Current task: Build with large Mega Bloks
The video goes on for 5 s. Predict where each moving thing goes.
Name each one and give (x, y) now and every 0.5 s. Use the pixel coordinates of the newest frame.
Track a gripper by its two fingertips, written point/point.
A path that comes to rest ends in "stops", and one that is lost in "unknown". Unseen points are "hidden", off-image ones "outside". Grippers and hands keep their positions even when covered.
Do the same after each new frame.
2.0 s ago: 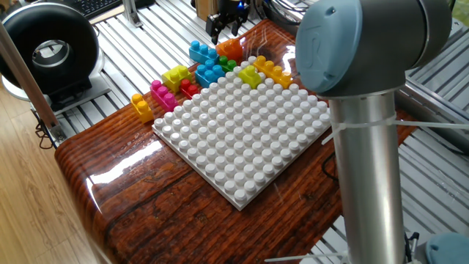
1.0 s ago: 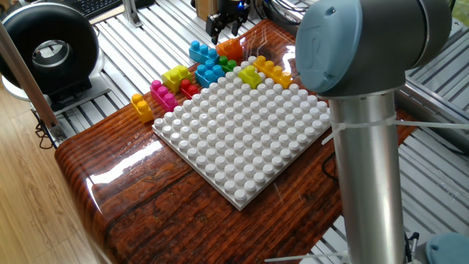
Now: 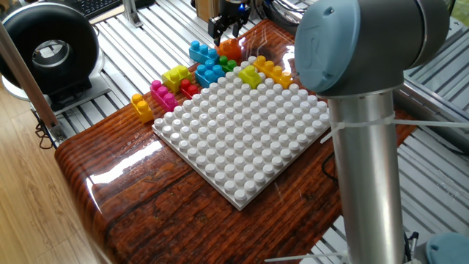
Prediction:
orange block: (229, 50) (229, 50) (229, 50) (229, 50) (229, 50) (229, 44) (230, 36) (226, 34) (224, 40) (223, 45) (222, 53)
gripper: (217, 45)/(234, 38) (216, 45)/(233, 38) (215, 46)/(232, 39) (215, 47)/(230, 41) (218, 47)/(227, 43) (223, 42)/(224, 41) (224, 32)/(224, 32) (221, 31)/(221, 31) (217, 38)/(217, 38) (215, 46)/(216, 46) (216, 49)/(216, 49)

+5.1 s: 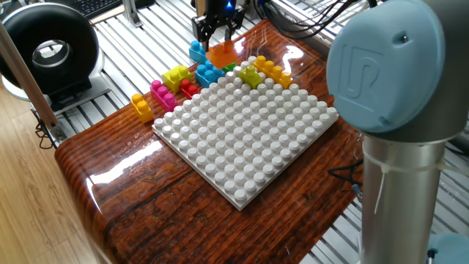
orange block: (222, 54) (222, 54) (224, 55) (227, 56) (236, 58) (241, 60) (267, 68) (277, 77) (276, 80) (275, 83) (274, 85)
gripper: (215, 49)/(216, 49) (215, 49)/(216, 49) (225, 53)/(226, 53) (241, 59)/(241, 59) (253, 63)/(254, 63) (259, 63)/(259, 63) (264, 65)/(264, 65) (268, 72)/(268, 71) (267, 76)/(267, 76) (266, 78)/(266, 78) (264, 79)/(264, 79)

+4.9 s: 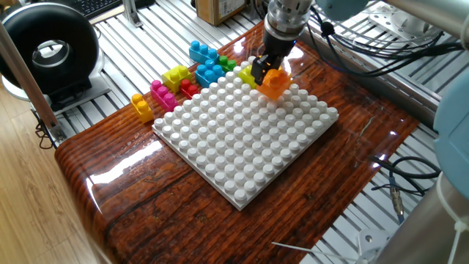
orange block: (274, 84) (271, 86) (268, 89) (267, 89) (267, 89) (268, 90) (269, 93) (270, 93) (270, 95) stops
gripper: (264, 79)/(265, 78) (261, 80)/(261, 80) (260, 83)/(260, 83) (262, 86)/(263, 86) (264, 87)/(265, 87) (264, 88)/(264, 88) (261, 88)/(262, 88) (260, 88)/(260, 88) (258, 93)/(263, 89) (259, 95)/(267, 89) (259, 96)/(268, 88)

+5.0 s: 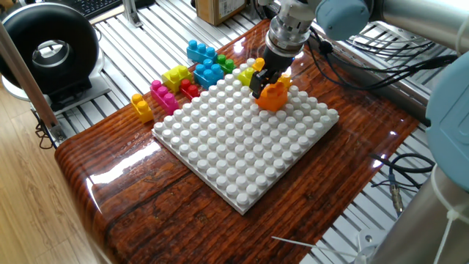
gripper: (258, 96)/(268, 88) (257, 97)/(269, 87) (257, 98)/(269, 87) (257, 98)/(269, 87) (258, 99)/(271, 86) (261, 100)/(274, 85) (263, 100)/(276, 85) (264, 101)/(277, 87) (265, 103)/(278, 90) stops

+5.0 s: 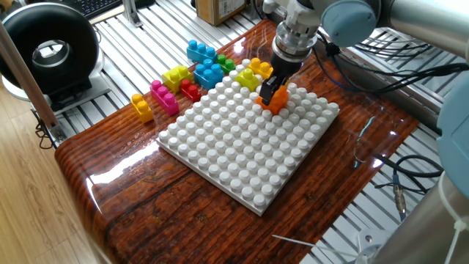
gripper: (265, 101)/(275, 91) (263, 101)/(273, 91) (262, 102)/(275, 88) (268, 103)/(281, 87) (272, 102)/(285, 87) (273, 91)/(279, 85) (269, 78)/(273, 74) (259, 68)/(260, 68) (251, 64)/(251, 64) (247, 63)/(247, 63) (245, 65)/(246, 65)

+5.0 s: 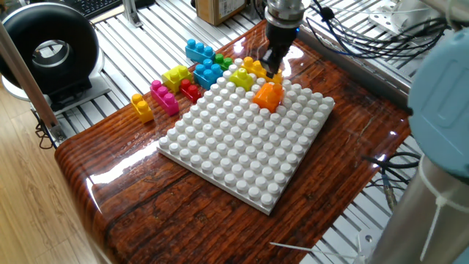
long yellow block: (262, 70) (264, 71) (268, 72) (272, 74) (269, 73) (265, 72) stops
gripper: (246, 64)/(246, 64) (246, 66)/(246, 66) (252, 66)/(253, 66) (258, 68)/(260, 66) (253, 69)/(258, 63) (243, 67)/(250, 61) (247, 67)/(253, 61) (242, 66)/(252, 59) (238, 64)/(249, 57) (227, 56)/(237, 49) (218, 55)/(228, 48)

